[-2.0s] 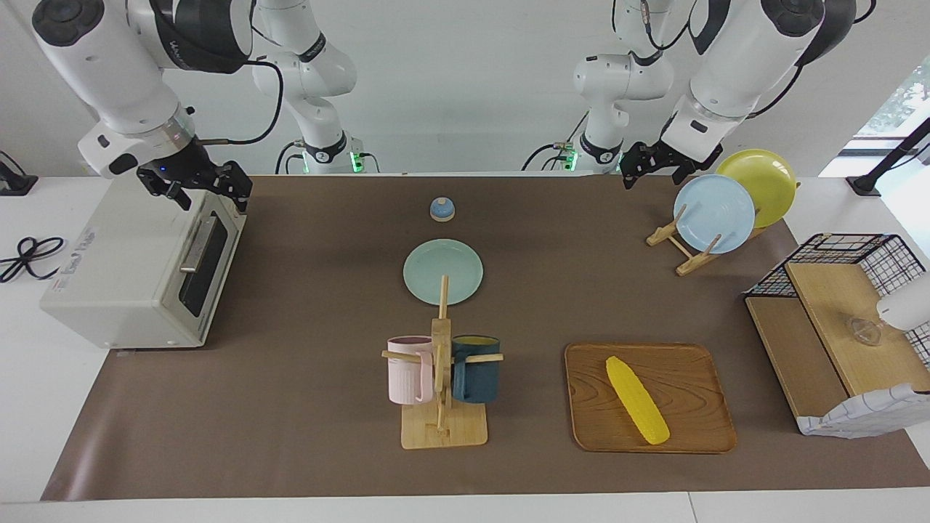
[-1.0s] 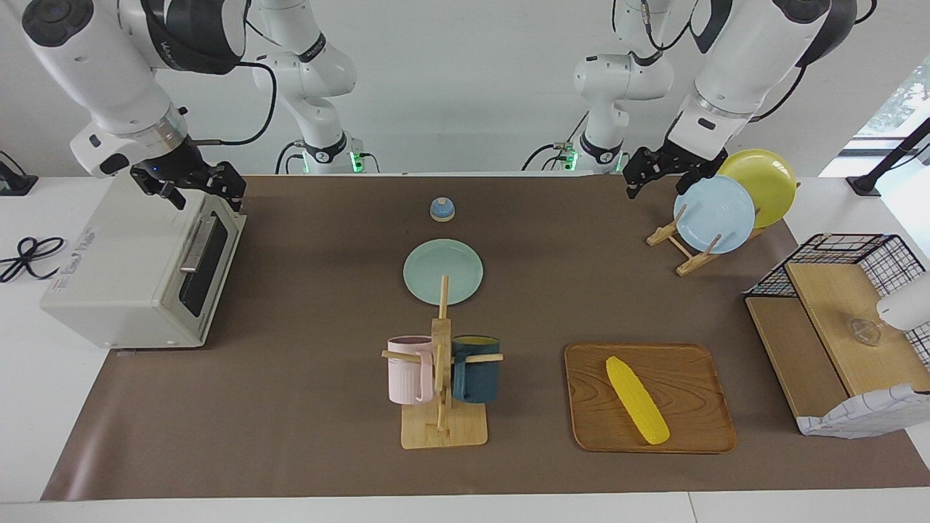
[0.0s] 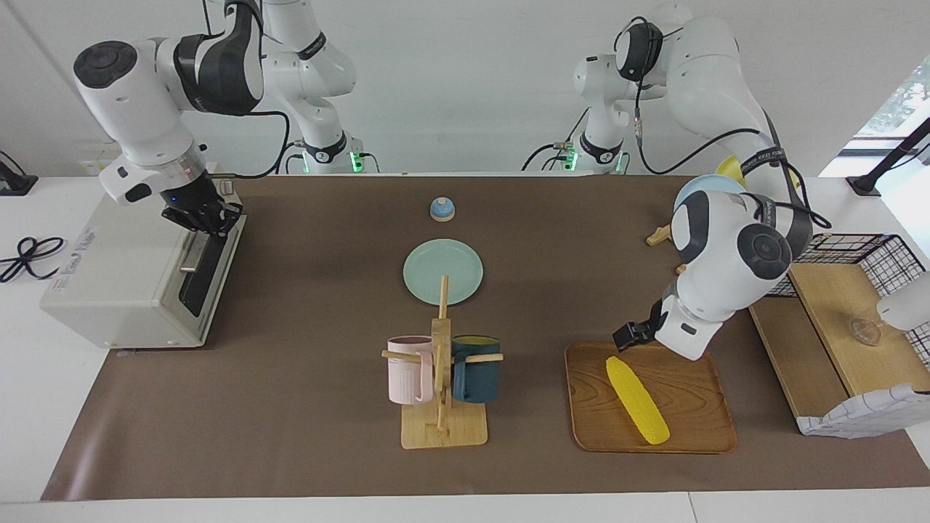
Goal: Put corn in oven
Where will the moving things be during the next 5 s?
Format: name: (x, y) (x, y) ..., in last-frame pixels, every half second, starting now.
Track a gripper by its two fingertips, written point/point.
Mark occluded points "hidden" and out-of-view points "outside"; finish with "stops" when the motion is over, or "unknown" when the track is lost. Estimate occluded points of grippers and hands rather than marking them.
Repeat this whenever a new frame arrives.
yellow corn cob: (636, 400) (636, 400) (636, 400) (636, 400) (639, 400) (639, 396) (621, 330) (541, 242) (468, 219) (446, 245) (439, 260)
toaster oven door with glass window: (208, 267) (208, 267) (208, 267) (208, 267) (208, 267) (211, 267) (225, 269) (240, 274) (251, 281) stops
robot's left gripper: (625, 348)/(665, 340) (629, 382)/(668, 373) (619, 394)/(659, 386) (621, 405)/(661, 397) (624, 407)/(659, 399) (628, 405)/(651, 400) (624, 349)/(649, 344) (524, 237)/(548, 234) (451, 218)/(474, 218) (430, 246)/(451, 246) (423, 261)/(445, 261)
robot's right gripper: (220, 241)/(220, 241) (205, 241)/(205, 241) (194, 239)/(195, 239) (191, 239)/(191, 239) (192, 241)/(193, 241) (207, 244)/(208, 244) (249, 257)/(249, 257) (278, 275)/(278, 275) (289, 286)/(289, 286) (293, 293)/(293, 293) (295, 293)/(295, 293)

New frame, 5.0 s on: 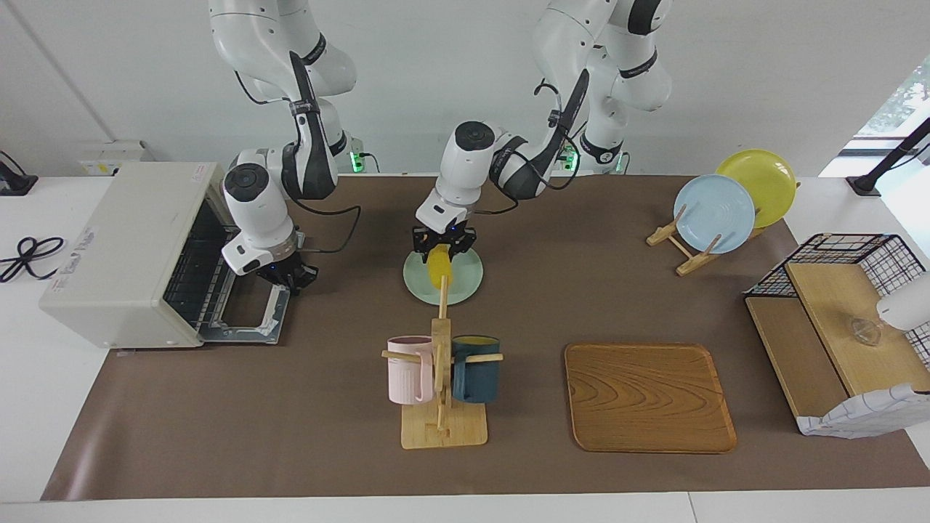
yellow corn cob: (439, 261) (441, 266) (445, 267) (445, 267) (445, 267) (445, 267) (445, 267) (445, 267) (445, 267) (444, 268) (419, 267)
pale green plate: (443, 272) (443, 272) (443, 272) (443, 272) (443, 272) (443, 272) (443, 272) (443, 272) (443, 272) (443, 272) (419, 270)
robot's left gripper: (423, 262)/(445, 262) (424, 266)/(448, 267) (438, 260)/(476, 259) (559, 224)/(600, 219) (634, 201)/(677, 196) (635, 190)/(678, 184) (651, 183)/(696, 178) stops
robot's right gripper: (295, 293)/(295, 293) (294, 292)/(300, 293) (293, 288)/(328, 290) (293, 285)/(332, 287) (326, 283)/(355, 282) (389, 274)/(401, 272) (481, 278)/(498, 276) (486, 278)/(502, 276) (477, 274)/(493, 271) (474, 273)/(484, 272) (466, 265)/(467, 265)

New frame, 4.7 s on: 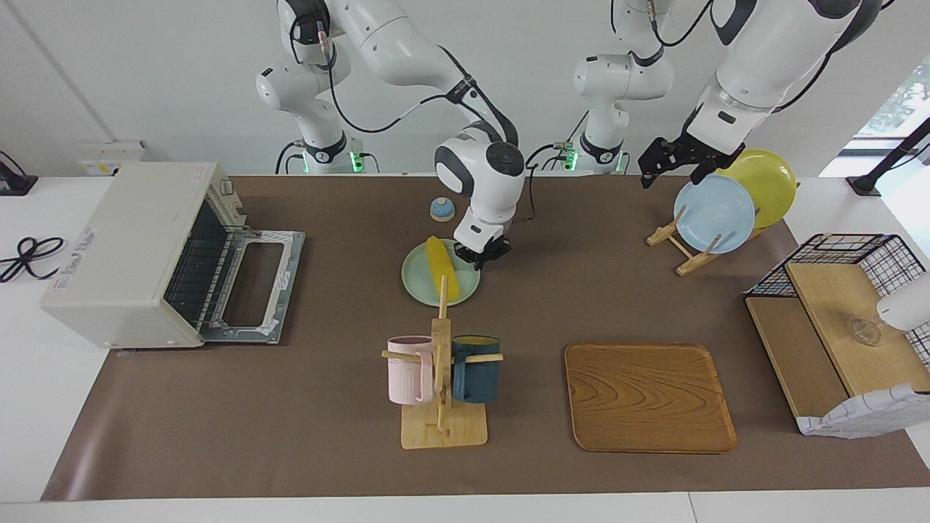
yellow corn cob: (442, 269) (403, 266) (343, 265) (269, 264) (237, 262) (220, 264) (204, 264) stops
pale green plate: (440, 272) (403, 268) (346, 266) (274, 263) (239, 262) (222, 263) (207, 265) stops
robot's right gripper: (477, 270)/(478, 269) (449, 265)/(450, 265) (388, 274)/(389, 274) (311, 255)/(312, 255) (282, 262)/(284, 262) (265, 262)/(266, 262) (246, 261)/(247, 261) (241, 261)/(247, 261) (236, 263)/(251, 262) (264, 267)/(269, 267) (323, 290)/(323, 290)

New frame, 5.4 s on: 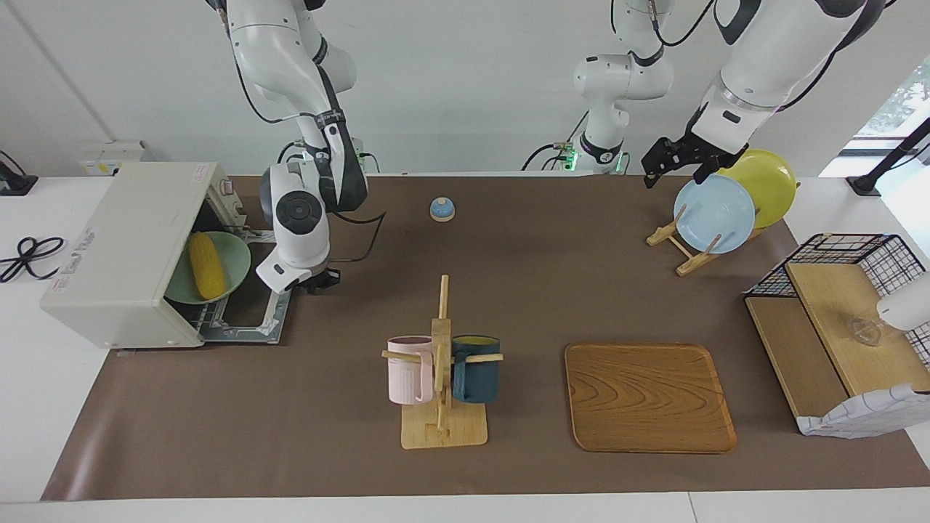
yellow corn cob: (206, 266) (206, 266) (206, 266) (185, 265) hidden hidden hidden hidden hidden hidden hidden
pale green plate: (206, 267) (206, 267) (206, 267) (184, 265) hidden hidden hidden hidden hidden hidden hidden
toaster oven door with glass window: (254, 285) (254, 285) (254, 285) (229, 272) (212, 268) stops
robot's right gripper: (309, 291)/(310, 291) (307, 289)/(307, 289) (294, 285)/(294, 285) (261, 258)/(262, 258) (207, 240)/(207, 240) (197, 231)/(198, 231) (207, 205)/(213, 205) (200, 197)/(244, 196) (192, 195)/(243, 194) (198, 189)/(252, 189) (177, 187)/(231, 188)

